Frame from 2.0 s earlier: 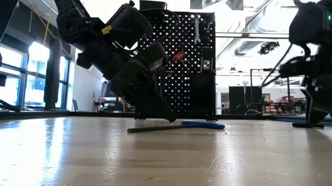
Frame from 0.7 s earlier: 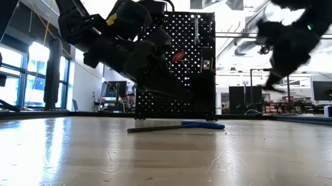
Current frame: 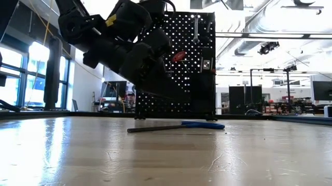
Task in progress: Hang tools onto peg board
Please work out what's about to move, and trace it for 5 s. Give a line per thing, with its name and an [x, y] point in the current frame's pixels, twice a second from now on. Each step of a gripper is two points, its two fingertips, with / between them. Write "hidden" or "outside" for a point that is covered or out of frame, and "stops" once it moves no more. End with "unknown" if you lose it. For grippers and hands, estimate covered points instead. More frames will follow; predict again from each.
robot's left gripper: [192, 91]/[192, 88] [181, 97]/[180, 94] [181, 98]/[180, 95] [181, 98]/[180, 95] [181, 98]/[180, 95] [181, 98]/[180, 95] [179, 101]/[179, 98] [176, 100]/[178, 99] [171, 114]/[173, 113] [173, 131]/[173, 132] [176, 124]/[176, 124]
robot's right gripper: outside outside outside outside outside/[154, 1] outside outside outside [218, 25]/[215, 30] [215, 114]/[215, 111] [225, 121]/[225, 122]

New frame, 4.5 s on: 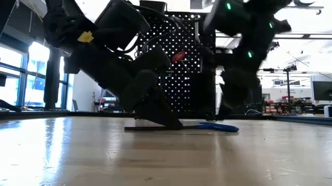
blue T-handle hex key: [186, 128] [185, 128] [185, 128] [185, 128] [179, 128] [180, 128] [184, 128] [184, 128] [187, 128] [194, 129] [197, 129]
robot's left gripper: [174, 131]/[174, 132] [176, 124]/[176, 124] [176, 124]/[176, 124] [176, 123]/[176, 123] [179, 118]/[180, 120] [177, 121]/[179, 123] [152, 94]/[150, 95] [130, 102]/[129, 101] [132, 110]/[132, 110] [135, 131]/[135, 131] [135, 132]/[135, 132]
robot's right gripper: [218, 118]/[218, 115] [226, 119]/[226, 121] [221, 114]/[217, 110] [211, 124]/[208, 122] [209, 136]/[208, 135] [206, 129]/[206, 129] [207, 103]/[207, 103] [208, 103]/[208, 103] [207, 102]/[207, 102] [210, 104]/[210, 104] [232, 106]/[229, 109]

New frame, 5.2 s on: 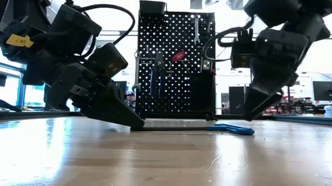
blue T-handle hex key: [197, 129] [197, 129] [205, 121] [211, 117] [216, 114] [227, 102] [222, 75] [218, 55] [217, 53] [217, 50] [222, 39]
robot's left gripper: [135, 132]/[135, 132] [136, 132]/[136, 132] [141, 133]/[141, 133] [146, 133]/[146, 133] [147, 130]/[147, 130] [153, 105]/[152, 105] [174, 79]/[171, 73] [191, 66]/[188, 56] [195, 57]/[194, 55] [195, 58]/[195, 58] [200, 50]/[200, 50]
robot's right gripper: [246, 111]/[246, 119] [237, 114]/[246, 128] [209, 119]/[219, 133] [211, 118]/[214, 124] [212, 115]/[212, 115] [218, 99]/[218, 99] [212, 80]/[212, 80] [203, 51]/[203, 51] [204, 51]/[204, 51] [203, 52]/[203, 52] [220, 20]/[220, 29]

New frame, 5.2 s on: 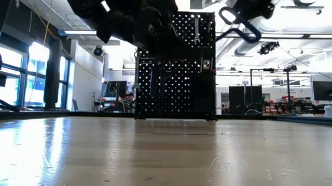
blue T-handle hex key: [224, 34] [214, 22] [205, 14] [204, 12] [205, 12] [206, 9] [208, 5] [208, 5] [206, 7] [205, 10] [204, 14]
robot's left gripper: [202, 47]/[202, 47] [200, 28]/[200, 28] [199, 22]/[199, 22] [200, 22]/[200, 22] [197, 30]/[199, 26] [186, 32]/[189, 25] [184, 39]/[185, 32] [183, 42]/[184, 36] stops
robot's right gripper: [233, 14]/[234, 24] outside/[248, 9] outside/[227, 8] [217, 1]/[217, 2] [218, 1]/[218, 1] outside outside outside outside outside [210, 2]/[210, 2]

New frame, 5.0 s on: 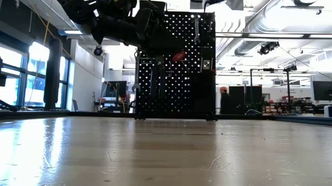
blue T-handle hex key: [204, 14] [200, 24] [200, 25] [201, 26] [202, 28] [201, 41] [197, 97] [196, 120] stops
robot's left gripper: [183, 43]/[184, 36] [182, 46]/[183, 40] [182, 47]/[183, 41] [182, 47]/[183, 41] [182, 47]/[183, 41] [181, 47]/[183, 41] [181, 49]/[182, 43] [173, 64]/[172, 61] [162, 81]/[160, 78] [152, 88]/[152, 86] [150, 89]/[152, 88]
robot's right gripper: [210, 2]/[210, 2] [206, 14]/[207, 14] [207, 15]/[207, 15] [208, 19]/[209, 18] [209, 18]/[211, 17] [209, 18]/[211, 17] [208, 16]/[210, 16] [218, 6]/[219, 5] [227, 33]/[227, 34] [190, 83]/[192, 85] [164, 105]/[166, 105]

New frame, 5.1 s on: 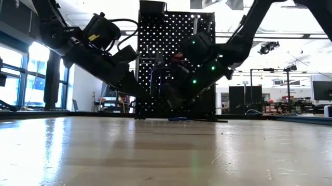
blue T-handle hex key: [196, 120] [196, 120] [193, 120] [193, 120] [193, 120] [193, 120] [196, 121] [200, 122] [205, 124] stops
robot's left gripper: [149, 90]/[152, 89] [150, 90]/[152, 89] [149, 91]/[151, 89] [149, 91]/[151, 91] [162, 98]/[167, 99] [173, 100]/[179, 101] [173, 114]/[179, 116] [182, 124]/[185, 126] [190, 128]/[192, 129] [194, 128]/[194, 128] [191, 105]/[192, 105]
robot's right gripper: [164, 107]/[166, 107] [172, 111]/[172, 111] [172, 122]/[173, 122] [183, 109]/[183, 109] [214, 113]/[215, 113] [226, 104]/[226, 104] [225, 103]/[225, 103] [222, 104]/[223, 104] [211, 108]/[215, 108] [217, 118]/[218, 118] [226, 124]/[226, 124]

